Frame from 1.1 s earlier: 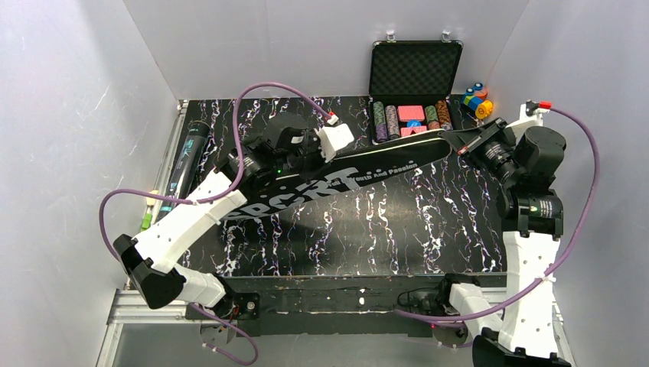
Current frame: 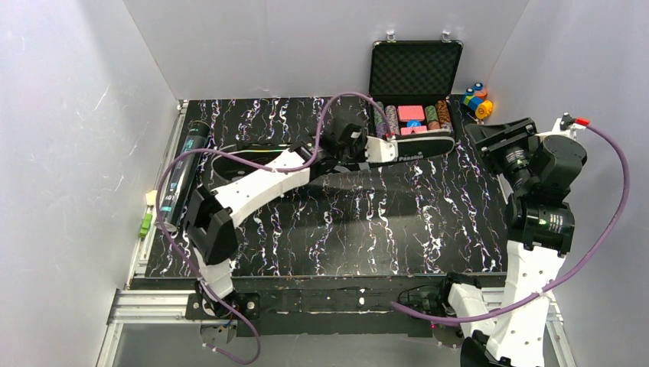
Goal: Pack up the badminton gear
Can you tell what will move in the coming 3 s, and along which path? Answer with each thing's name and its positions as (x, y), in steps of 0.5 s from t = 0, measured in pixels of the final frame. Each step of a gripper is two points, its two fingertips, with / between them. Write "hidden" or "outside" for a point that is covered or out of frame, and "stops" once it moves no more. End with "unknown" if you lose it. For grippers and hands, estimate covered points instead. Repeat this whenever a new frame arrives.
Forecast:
black SPORT racket bag: (330, 159) (331, 190) (329, 201) stops
left gripper: (351, 156)/(347, 168) (353, 204)/(346, 215) (350, 220)/(340, 231) (306, 197)/(302, 214) (260, 170)/(261, 194) (244, 176)/(248, 199) (244, 178)/(248, 199)
right gripper: (467, 127)/(475, 144) (455, 142)/(464, 159) (441, 152)/(453, 168) (438, 170)/(450, 183) (436, 187)/(447, 198) (433, 198)/(444, 207) (430, 192)/(442, 200)

